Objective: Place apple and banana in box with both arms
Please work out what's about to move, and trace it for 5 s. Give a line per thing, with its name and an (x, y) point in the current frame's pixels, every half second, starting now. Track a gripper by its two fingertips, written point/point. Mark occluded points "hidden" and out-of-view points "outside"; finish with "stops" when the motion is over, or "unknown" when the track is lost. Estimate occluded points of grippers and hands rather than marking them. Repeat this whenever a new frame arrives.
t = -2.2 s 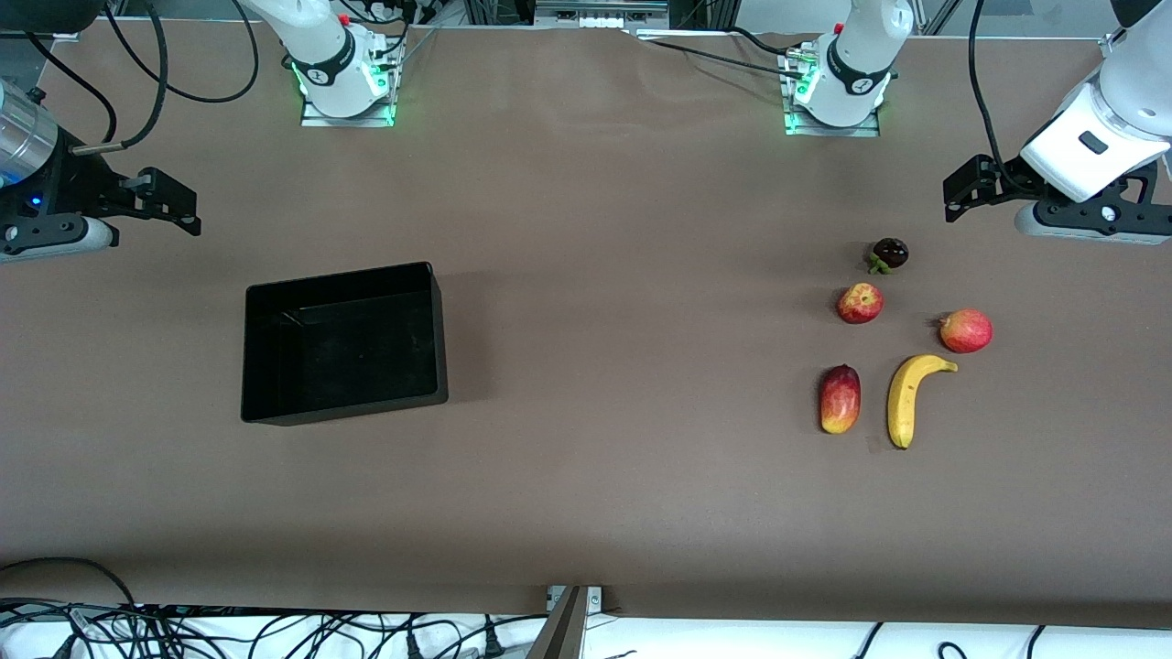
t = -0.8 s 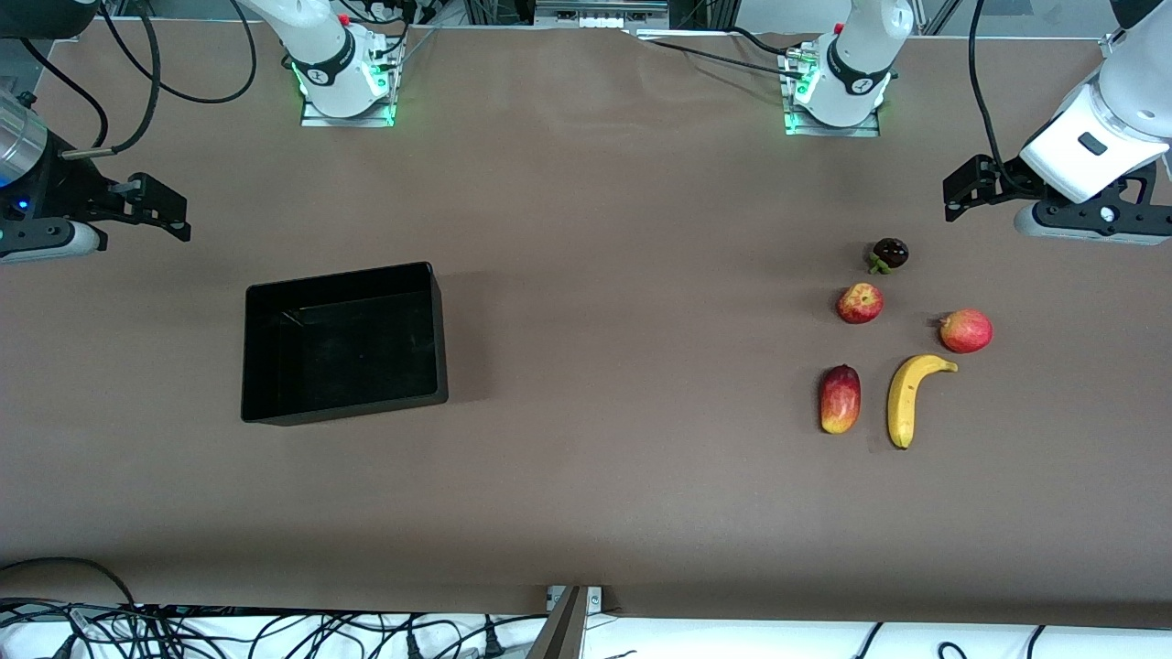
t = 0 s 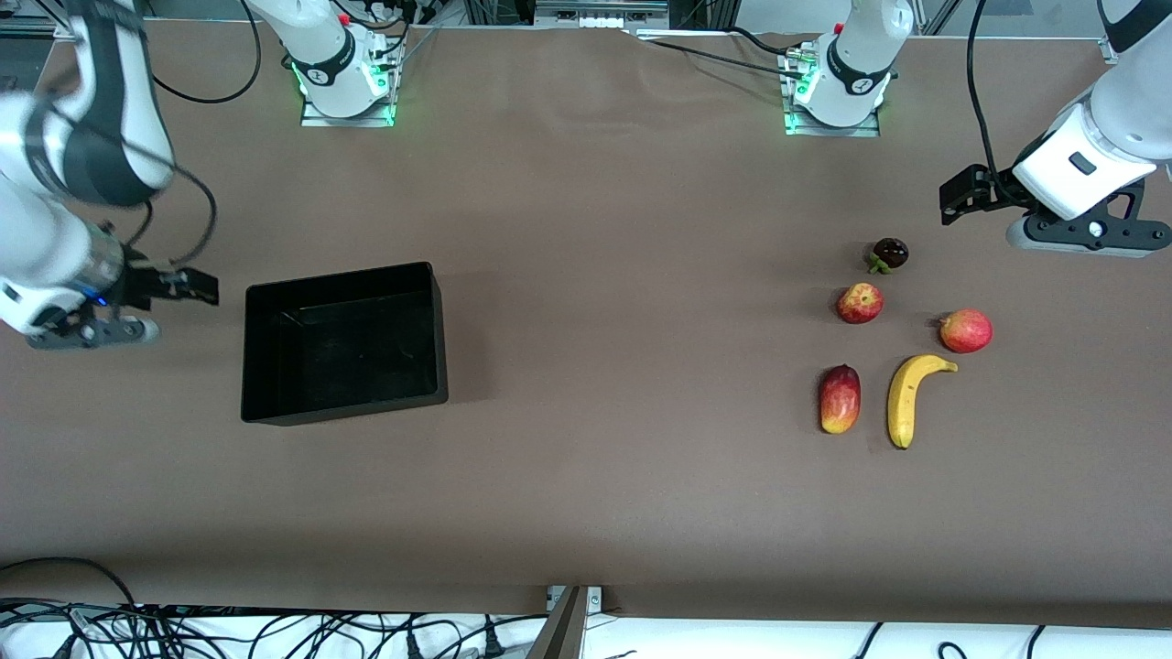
black box: (344, 344) (344, 344) (344, 344) (394, 347) (450, 350) (545, 338) (644, 320) (681, 308) (692, 297) stops
robot's left gripper: (947, 218)/(1021, 223) (946, 219)/(1021, 224) (946, 218)/(1020, 223) (946, 217)/(1020, 222) (946, 217)/(1020, 222) (946, 217)/(1020, 222) (944, 216)/(1018, 221) (934, 254)/(999, 257) (882, 300)/(937, 305) (854, 304)/(904, 311) (837, 302)/(884, 310)
robot's right gripper: (149, 302)/(212, 298) (197, 351)/(250, 350) (228, 356)/(259, 356) (254, 355)/(257, 355) (323, 358)/(326, 358) (469, 323)/(472, 323) (555, 309)/(558, 309) (596, 298)/(599, 298) (595, 303)/(600, 302) (499, 330)/(541, 326) (273, 296)/(339, 292)

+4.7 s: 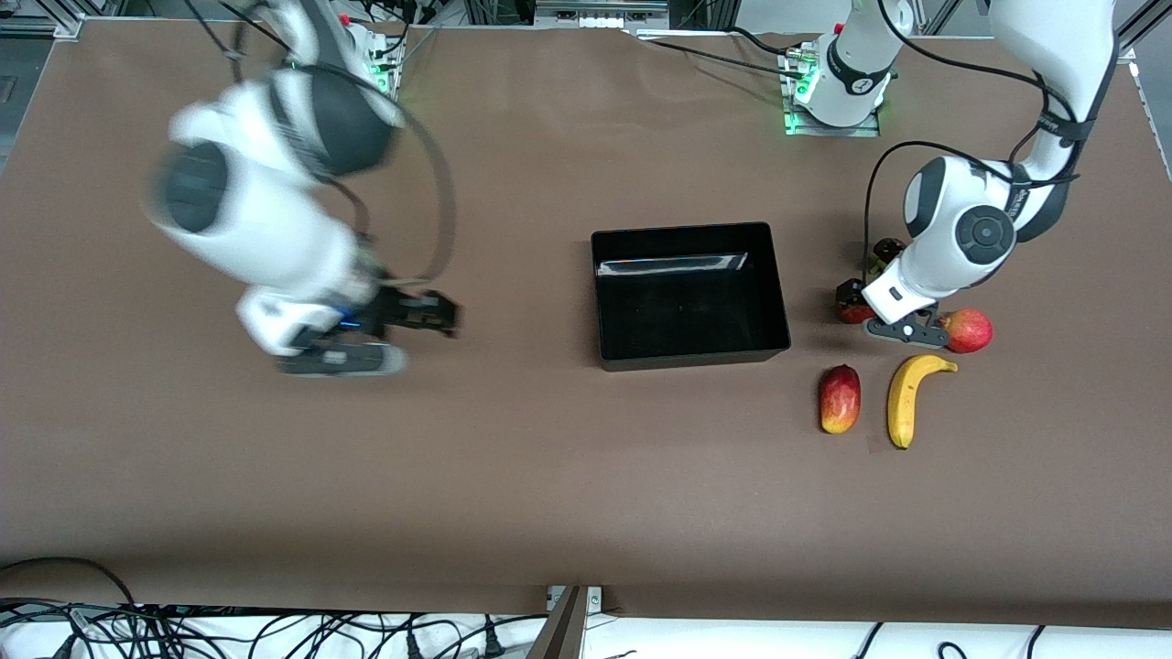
red-yellow apple: (861, 304) (861, 304) (849, 297) (791, 271) hidden hidden (718, 267) stops
robot's left gripper: (846, 305)/(894, 313) (841, 304)/(875, 310) (842, 303)/(880, 309) (749, 274)/(787, 275) (714, 271)/(748, 271) (698, 271)/(730, 271) (696, 277)/(741, 276) (738, 274)/(793, 270) (873, 323)/(931, 336) (893, 373)/(941, 397) (885, 382)/(924, 403)
robot's right gripper: (384, 333)/(446, 330) (187, 247)/(253, 244) (144, 204)/(216, 204) (121, 203)/(196, 205) (124, 209)/(200, 211) (118, 219)/(194, 221) stops

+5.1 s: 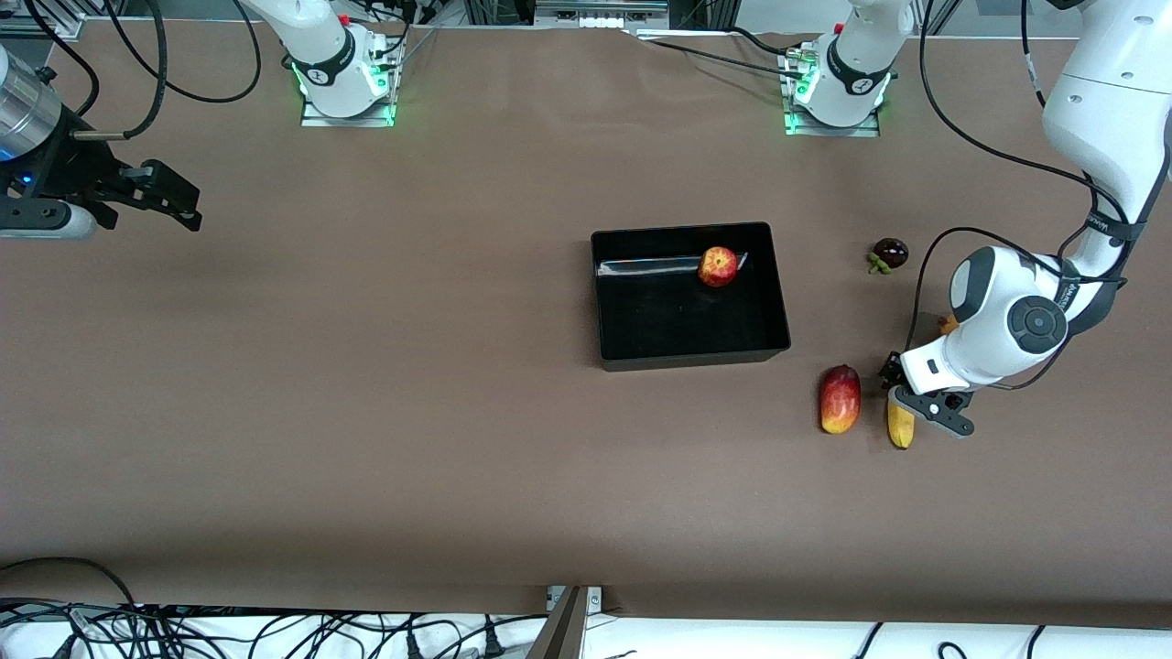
yellow banana: (910, 395) (918, 400) (878, 371) (736, 316) (661, 286) (656, 291) (659, 304) stops
robot's left gripper: (887, 384)/(919, 401) (909, 398)/(926, 407) (860, 362)/(879, 369) (713, 320)/(733, 319) (644, 291)/(661, 288) (639, 297)/(656, 294) (642, 309)/(663, 305) (637, 325)/(685, 315) (738, 310)/(798, 298) (845, 282)/(915, 281) (972, 228)/(1049, 232)

